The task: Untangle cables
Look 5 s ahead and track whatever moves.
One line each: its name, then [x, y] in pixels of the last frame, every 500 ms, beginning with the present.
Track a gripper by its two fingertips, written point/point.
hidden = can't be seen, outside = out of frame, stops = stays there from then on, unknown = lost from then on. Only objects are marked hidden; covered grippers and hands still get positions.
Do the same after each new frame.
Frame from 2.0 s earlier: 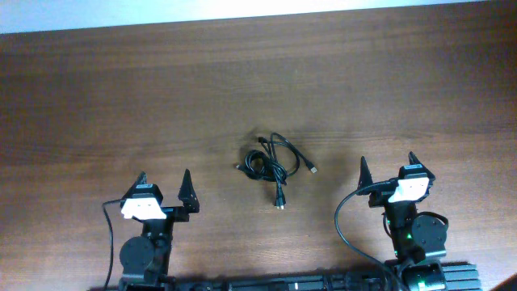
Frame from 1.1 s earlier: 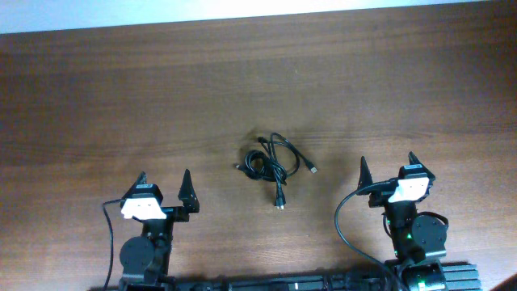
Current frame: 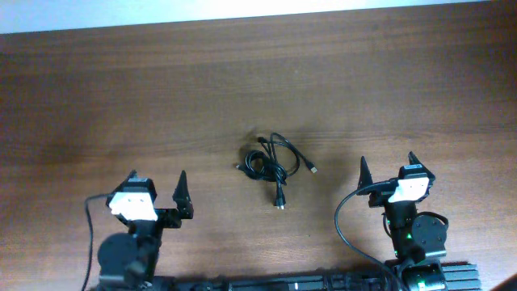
tangled black cable bundle: [272, 165] [272, 165] [272, 165] [272, 165] [272, 162] [278, 129] [291, 112] [309, 116] [333, 126] [347, 134] [355, 137]
robot's left gripper: [138, 171]/[184, 171] [174, 142]/[213, 159] [227, 139]/[251, 165] [238, 140]/[260, 166] [255, 152]/[255, 152] [255, 115]/[255, 116] [265, 93]/[266, 93] [290, 93]/[290, 94] [321, 111]/[321, 112] [332, 103]/[332, 103] [336, 111]/[336, 111]
robot's right gripper: [364, 158]/[408, 153] [364, 158]/[408, 153] [364, 158]/[408, 153] [364, 158]/[408, 153] [364, 158]/[408, 153] [364, 158]/[408, 153] [367, 153]/[412, 149] [374, 167]/[420, 158] [346, 153]/[382, 136] [330, 152]/[353, 144] [349, 142]/[349, 142]

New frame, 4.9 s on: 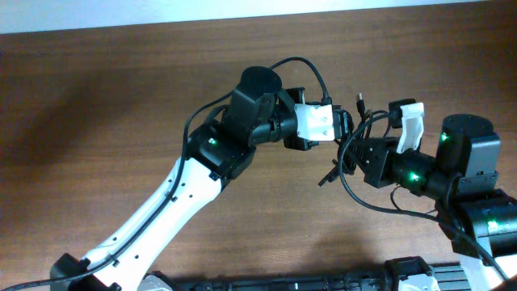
tangled black cable bundle: [353, 137] [362, 134] [348, 132] [343, 132] [352, 133] [355, 134] [348, 91] [343, 91] [348, 103] [349, 120] [342, 121]
robot's left gripper: [339, 111]/[339, 111] [313, 113]/[313, 114] [305, 120]/[305, 121] [300, 103]/[300, 103] [318, 115]/[319, 115] [329, 124]/[329, 125] [336, 138]/[336, 138] [337, 137]/[337, 137] [324, 117]/[324, 118] [325, 122]/[325, 123] [316, 119]/[316, 120]
robot's right gripper: [347, 143]/[348, 143] [365, 134]/[365, 134] [388, 119]/[402, 121] [355, 143]/[384, 133] [346, 148]/[372, 128] [351, 136]/[377, 120] [362, 105]/[392, 95] [344, 114]/[368, 96] [337, 115]/[355, 90] [336, 123]/[341, 112] [340, 114]/[340, 113]

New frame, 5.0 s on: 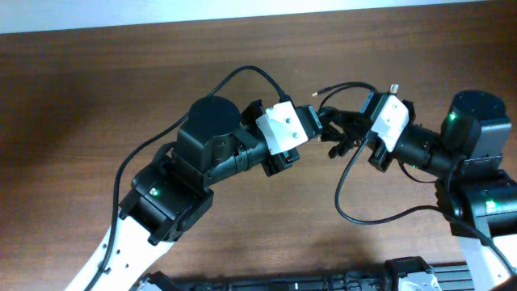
tangled black cable bundle: [342, 121] [346, 97] [352, 74] [313, 107] [313, 125] [311, 118] [308, 112] [309, 114] [301, 105] [312, 113] [334, 129]
robot's left gripper: [316, 119]/[316, 120] [307, 117]/[318, 142] [286, 90]/[324, 133] [270, 88]/[300, 130] [303, 120]/[303, 120] [298, 109]/[298, 110] [301, 112]/[301, 113] [299, 122]/[299, 122] [289, 110]/[289, 111] [299, 119]/[299, 119] [324, 134]/[324, 135]
robot's right gripper: [340, 114]/[340, 113] [365, 82]/[365, 82] [368, 72]/[369, 72] [333, 96]/[334, 96] [330, 109]/[330, 109] [325, 89]/[326, 89] [328, 80]/[329, 78] [345, 50]/[355, 40] [338, 79]/[367, 56] [334, 98]/[366, 66] [334, 92]/[370, 60]

